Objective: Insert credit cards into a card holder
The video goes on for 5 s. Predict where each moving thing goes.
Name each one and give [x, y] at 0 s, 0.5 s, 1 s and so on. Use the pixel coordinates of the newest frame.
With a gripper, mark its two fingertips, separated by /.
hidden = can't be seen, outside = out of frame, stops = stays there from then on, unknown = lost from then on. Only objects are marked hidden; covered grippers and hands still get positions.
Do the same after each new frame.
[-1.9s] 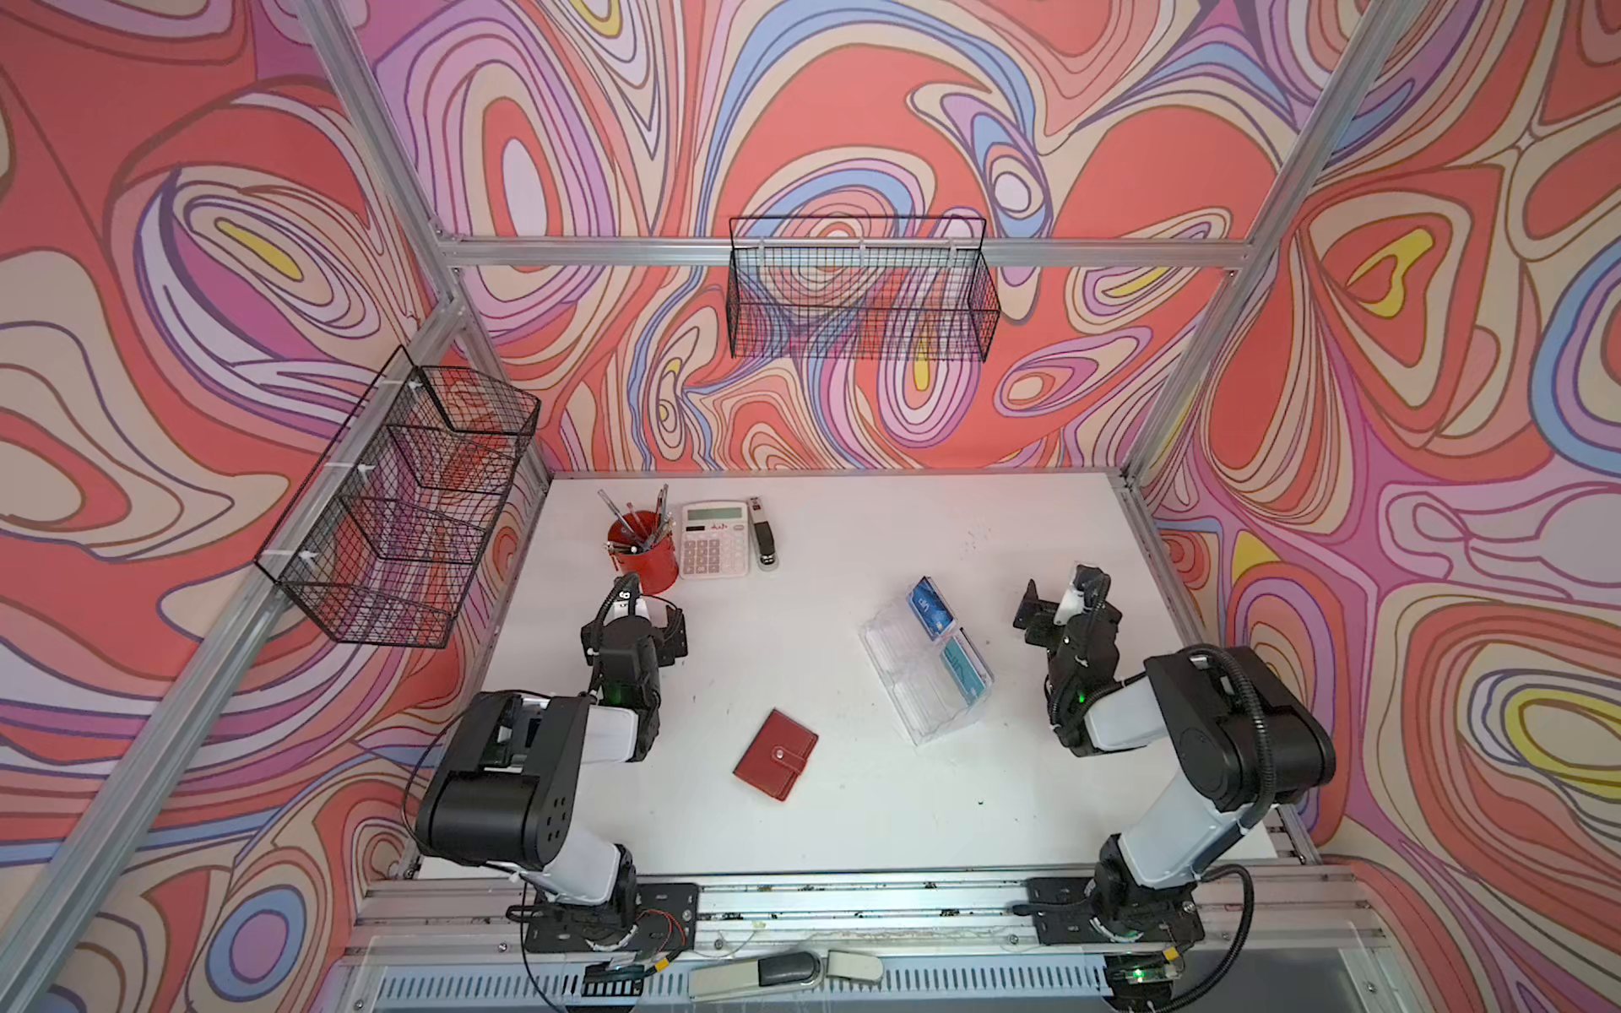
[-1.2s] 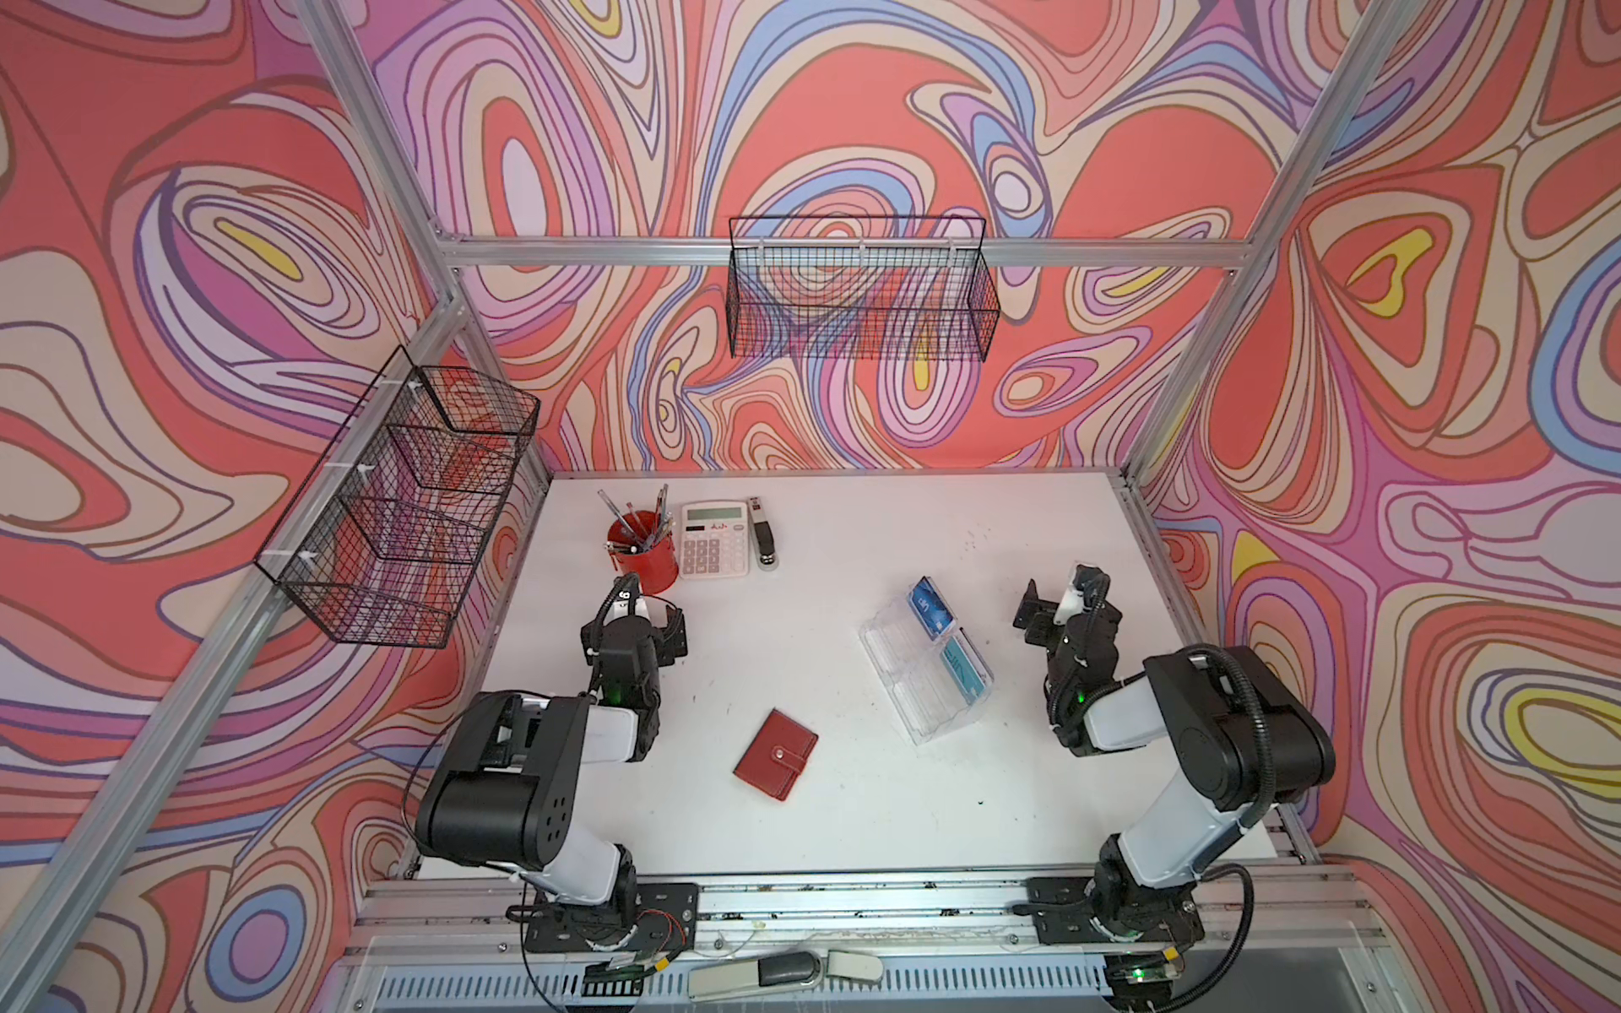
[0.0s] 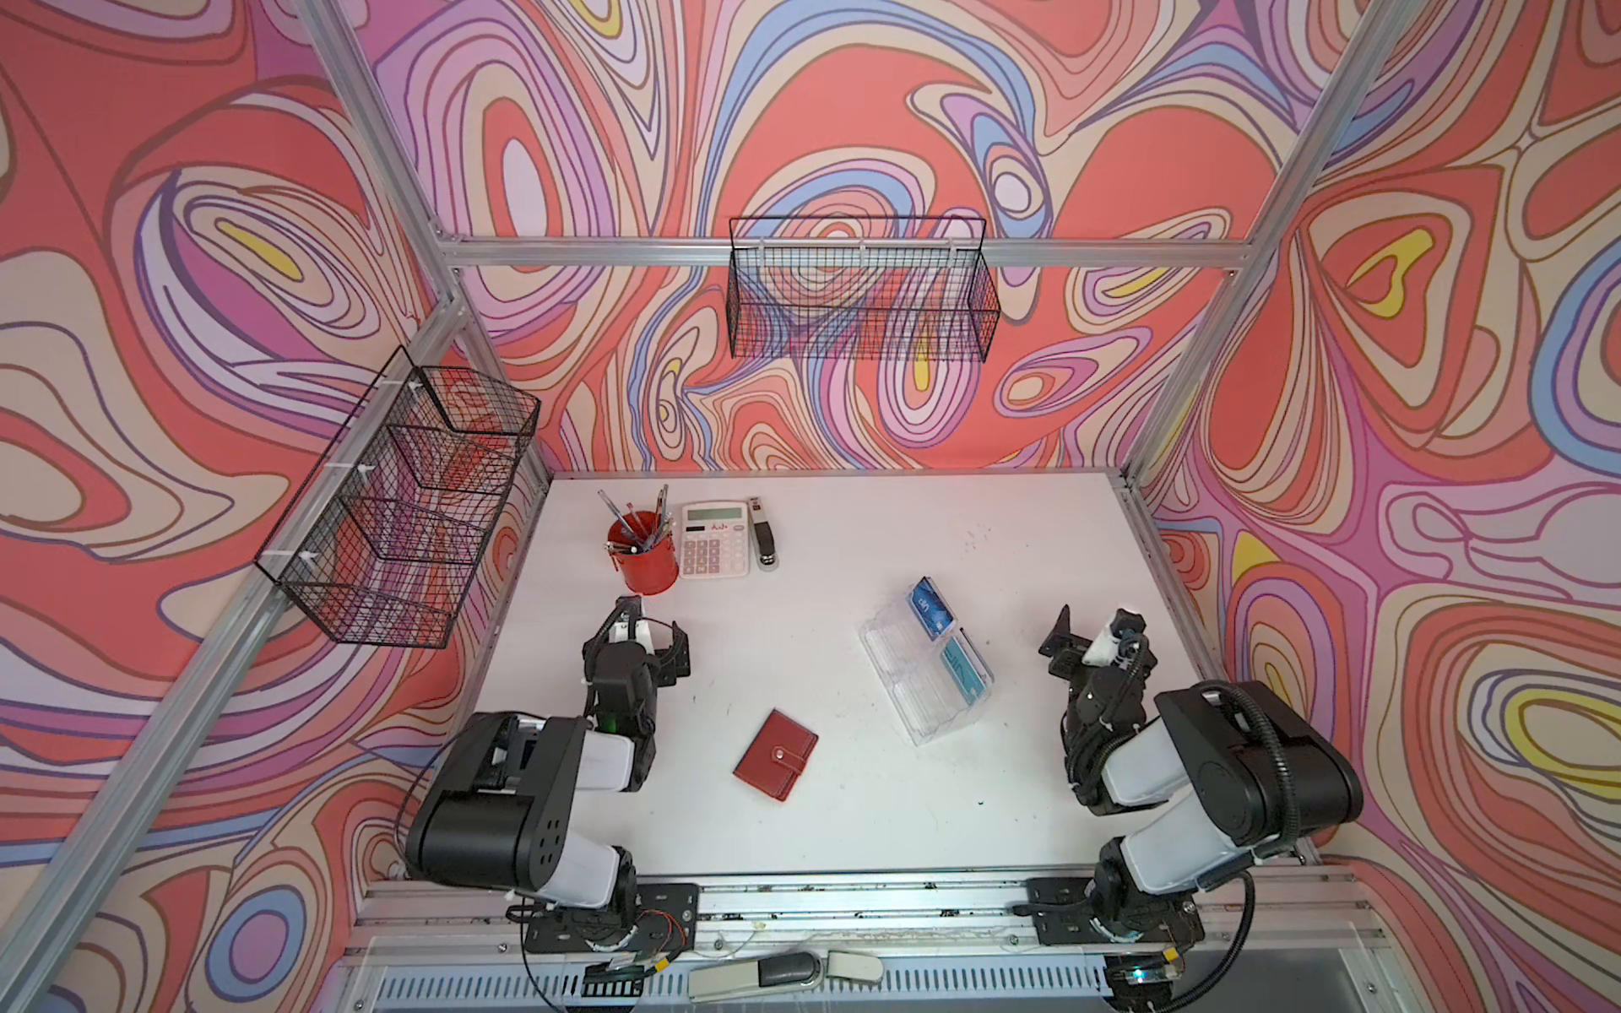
robot's left gripper: [613, 627]/[674, 623] [583, 603]/[650, 587] [593, 611]/[657, 586] [644, 672]/[696, 640] [679, 705]/[712, 683] [711, 746]/[737, 732] [735, 748]/[754, 739] [766, 771]/[784, 764] [703, 713]/[740, 694] [705, 742]/[729, 734] [752, 763]/[766, 757]
robot's right gripper: [1064, 608]/[1125, 628] [1092, 590]/[1150, 618] [1060, 578]/[1111, 603] [1064, 580]/[1109, 616] [969, 636]/[1001, 647] [802, 739]/[829, 734] [797, 751]/[822, 751] [799, 723]/[821, 728] [823, 695]/[850, 698] [814, 714]/[841, 711] [801, 742]/[828, 738]

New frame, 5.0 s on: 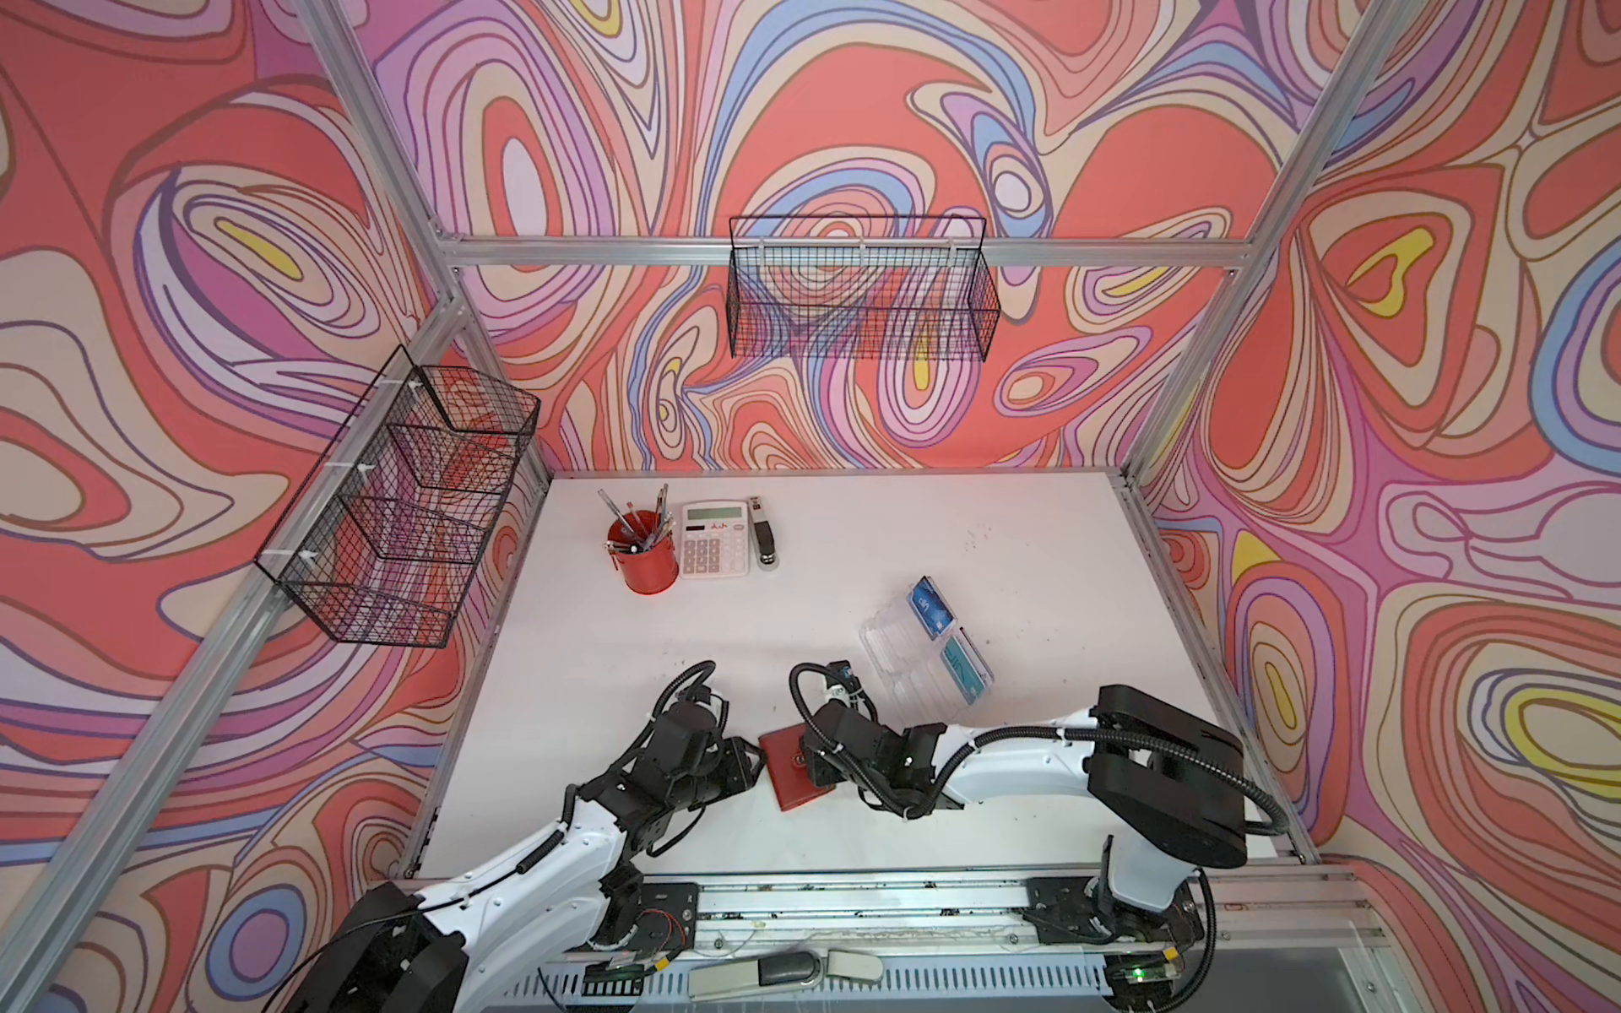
red card holder: [795, 767] [797, 764] [801, 755] [794, 726] [766, 680] [778, 623] [777, 604] stops
robot's left gripper: [752, 763]/[766, 757] [771, 753]/[782, 748] [786, 752]/[790, 750] [788, 657]/[790, 657] [739, 648]/[741, 647] [770, 609]/[772, 609] [769, 579]/[771, 580] [781, 591]/[783, 591] stops
robot's right gripper: [801, 742]/[828, 738] [793, 741]/[814, 739] [797, 738]/[817, 738] [796, 669]/[834, 665] [795, 610]/[826, 603] [852, 584]/[894, 581] [839, 566]/[868, 563] [808, 601]/[833, 593] [783, 609]/[808, 600] [797, 605]/[797, 605] [807, 606]/[807, 606]

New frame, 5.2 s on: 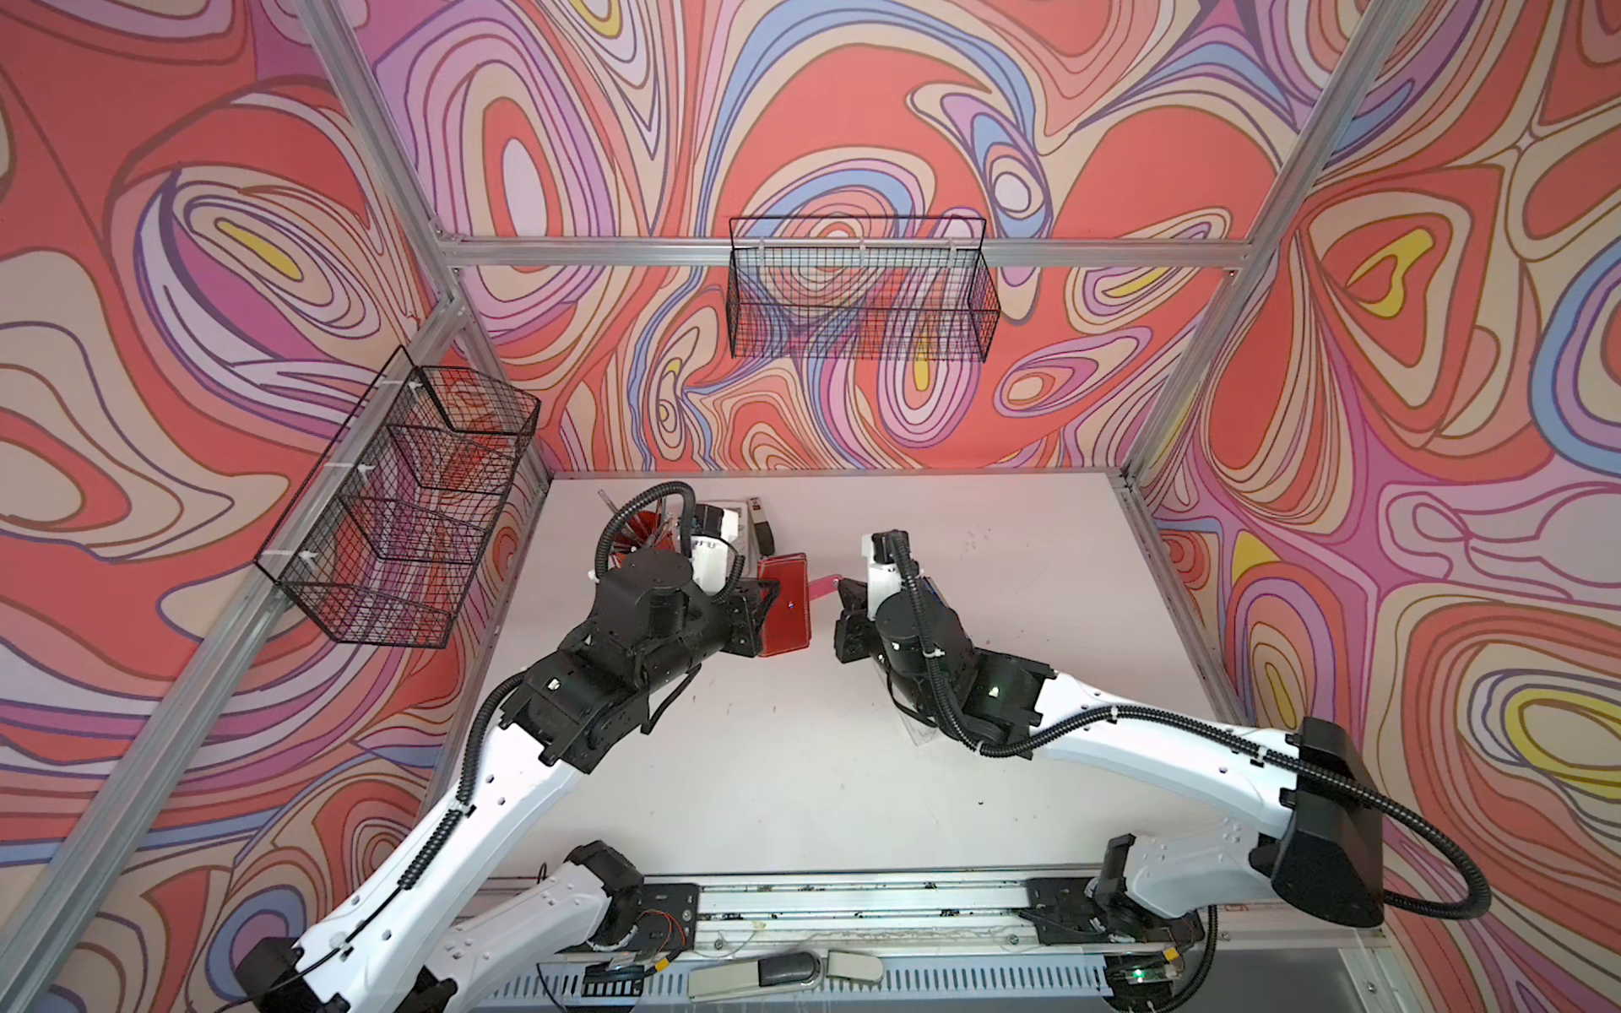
robot's right gripper: [840, 584]/[840, 584] [851, 591]/[868, 589] [842, 605]/[863, 599] [829, 607]/[848, 599] [825, 618]/[844, 608] [828, 620]/[847, 610] [819, 628]/[836, 618] stops

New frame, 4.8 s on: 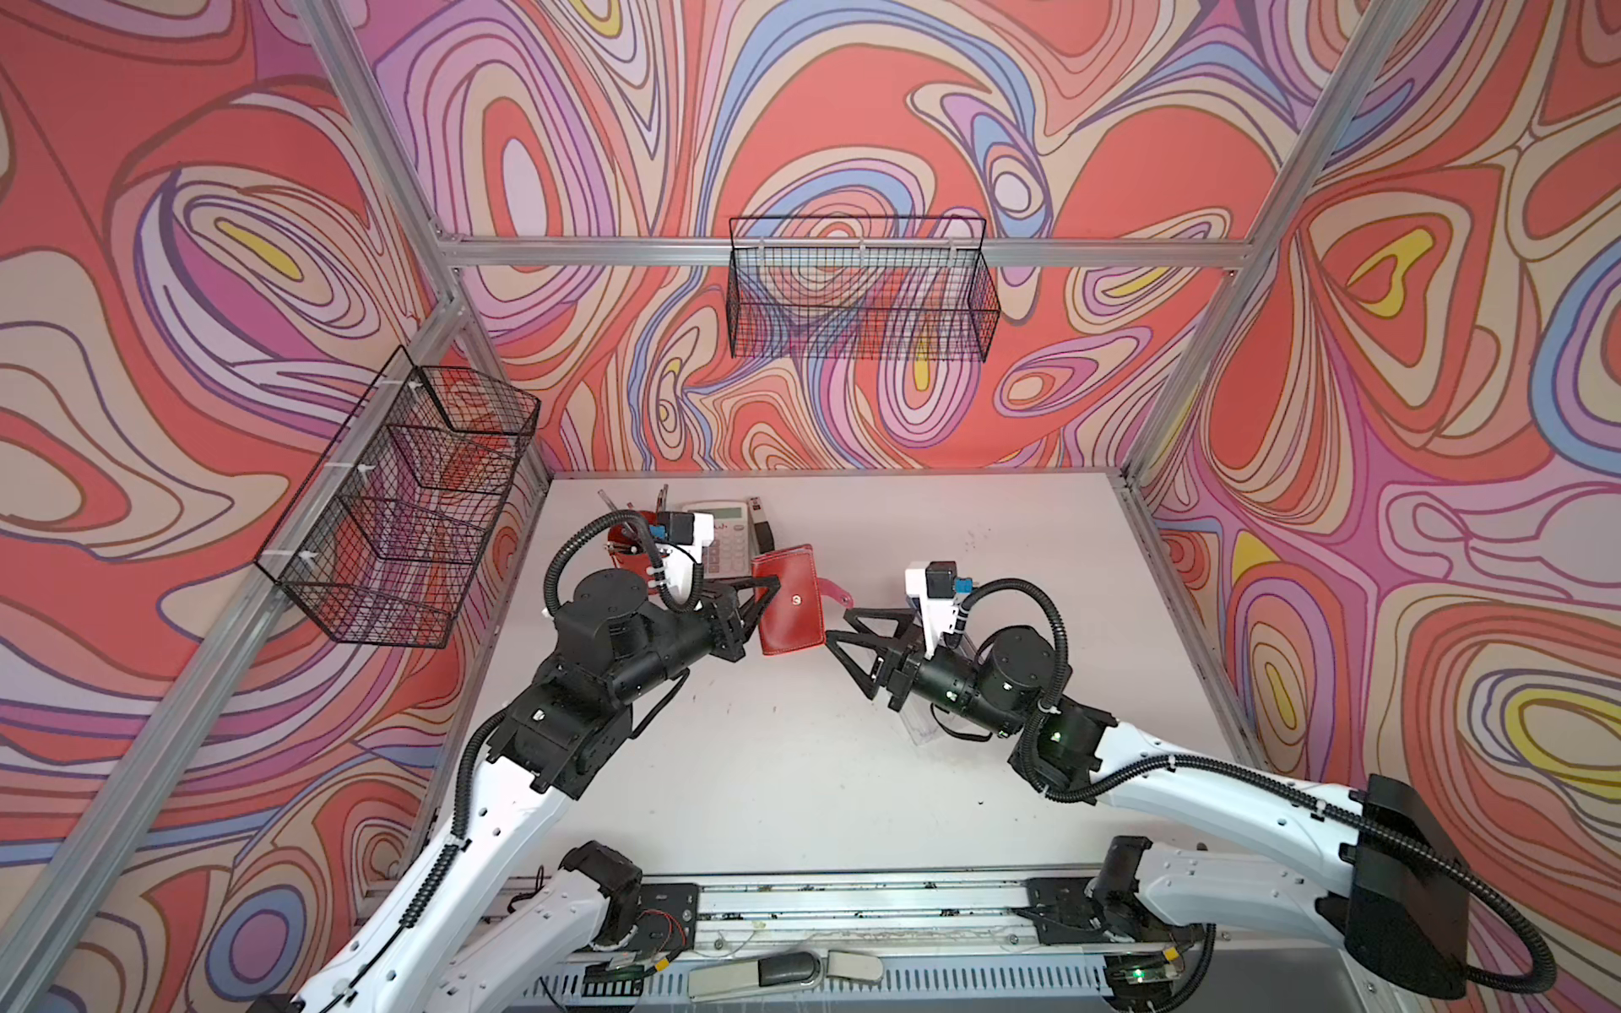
red card holder: [790, 600] [807, 610] [806, 620] [812, 668] [816, 695] [816, 701] [816, 707] [800, 714] [795, 717] stops
robot's left gripper: [775, 582]/[777, 582] [796, 593]/[797, 594] [766, 588]/[792, 597] [733, 663]/[776, 669] [770, 700]/[810, 710] [779, 697]/[826, 710] [759, 703]/[802, 709] [741, 719]/[765, 718] [750, 727]/[765, 725] [747, 719]/[765, 717] [754, 709]/[768, 707]
robot's right gripper: [825, 636]/[843, 616] [813, 641]/[828, 623] [815, 610]/[815, 610] [823, 707]/[823, 707] [817, 720]/[817, 720] [813, 723]/[813, 723] [822, 731]/[822, 731] [826, 737]/[826, 737] [821, 741]/[821, 741] stops

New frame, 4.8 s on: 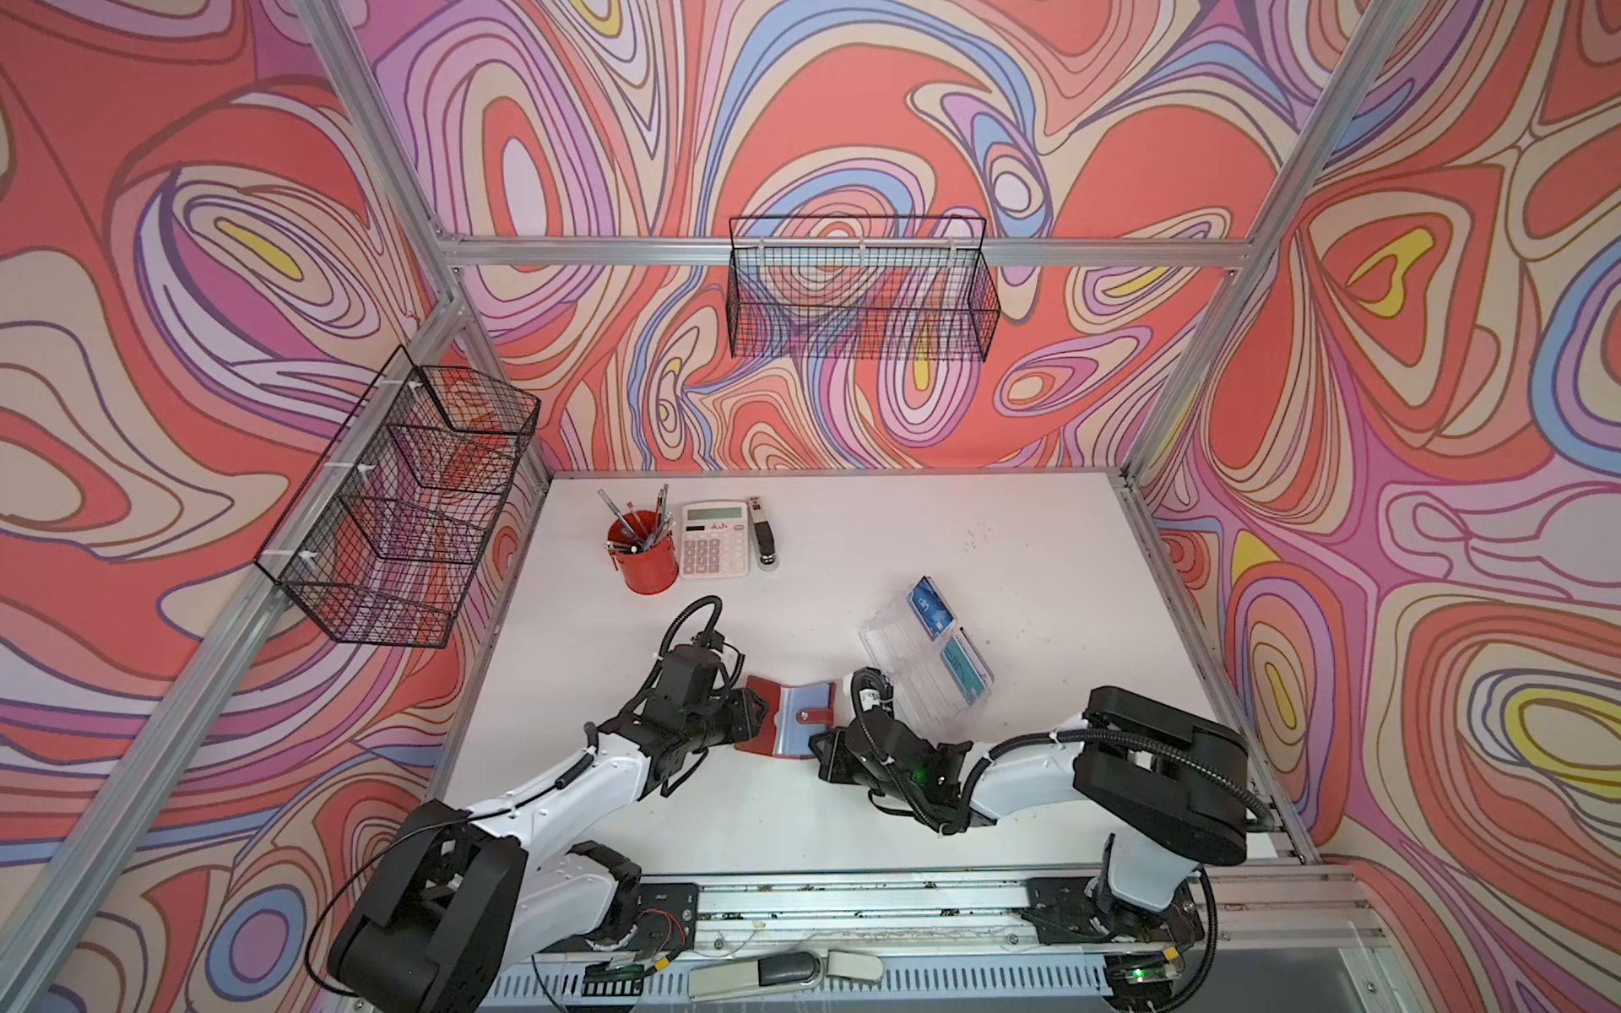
robot's right gripper: [812, 742]/[812, 742] [810, 738]/[815, 738] [821, 710]/[834, 709] [779, 726]/[791, 723] [843, 704]/[854, 704] [848, 695]/[857, 696] [821, 693]/[837, 691] [799, 697]/[817, 695] [810, 699]/[828, 696] stops

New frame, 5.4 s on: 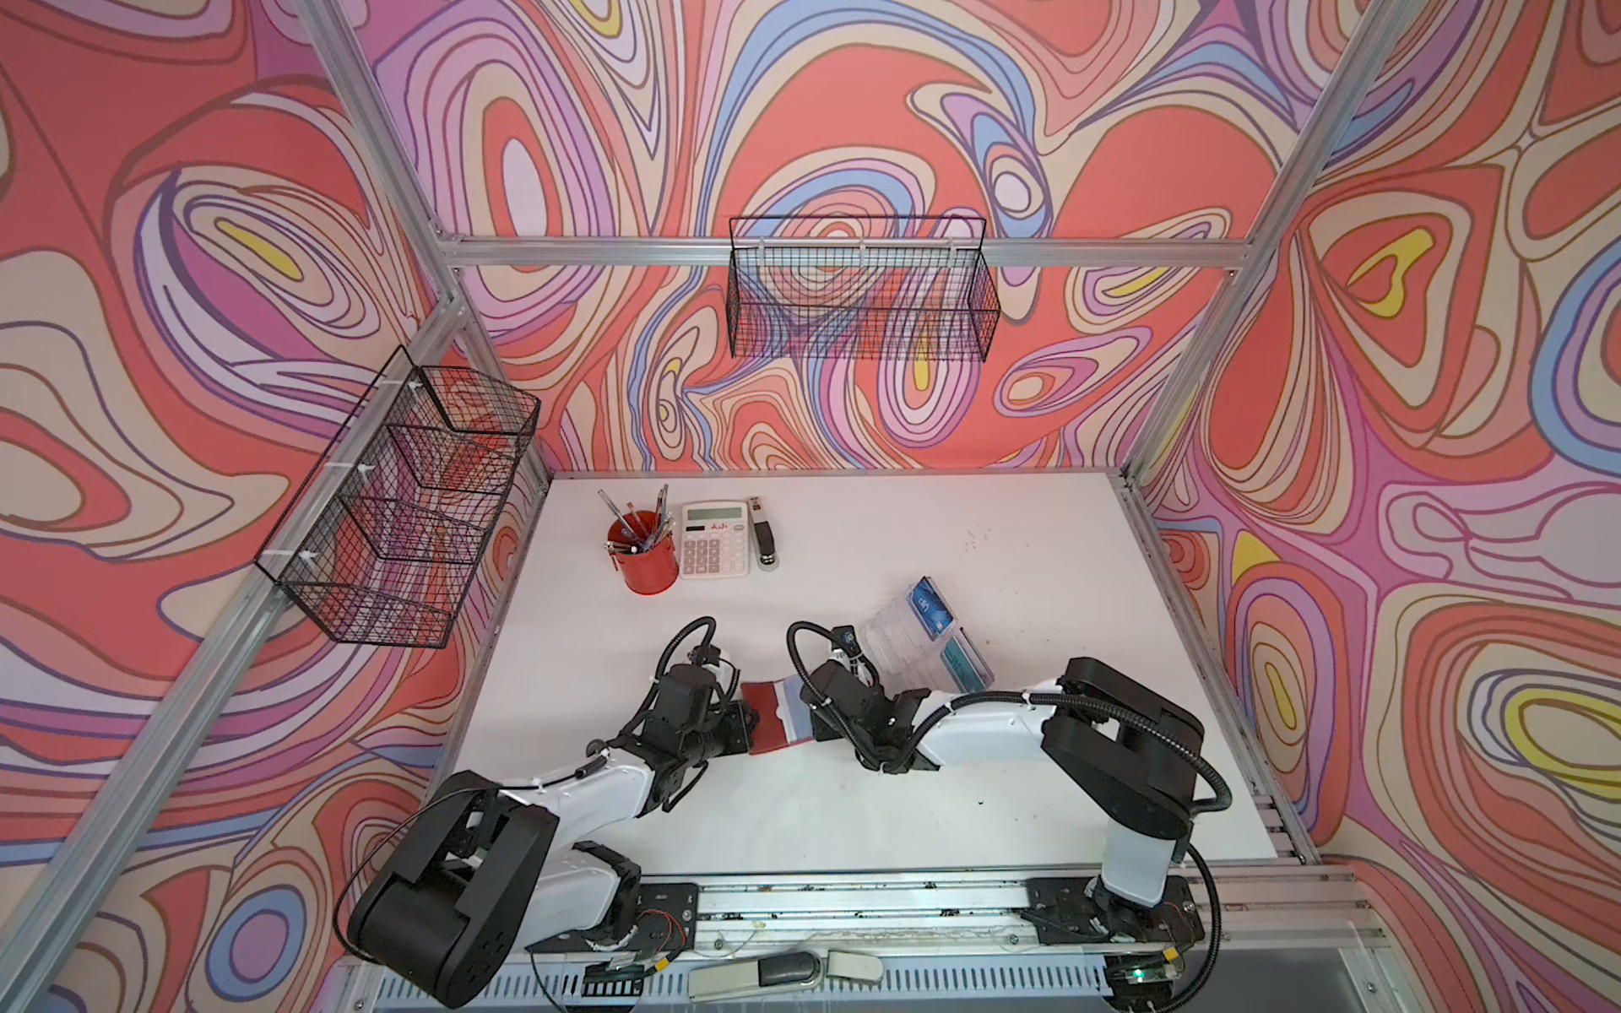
robot's left gripper: [756, 717]/[756, 717] [755, 718]/[756, 718] [755, 718]/[755, 718] [755, 718]/[755, 718] [754, 719]/[755, 719] [754, 719]/[755, 719] [754, 719]/[755, 719] [754, 719]/[755, 719] [753, 719]/[753, 719] [734, 728]/[754, 723] [705, 735]/[744, 723]
robot's right gripper: [818, 696]/[837, 694] [820, 696]/[838, 693] [818, 697]/[831, 695] [818, 702]/[830, 699] [811, 703]/[822, 700] [786, 712]/[799, 709] [776, 702]/[794, 699] [769, 683]/[790, 681] [777, 697]/[793, 695] [768, 712]/[781, 710] [750, 732]/[763, 729]

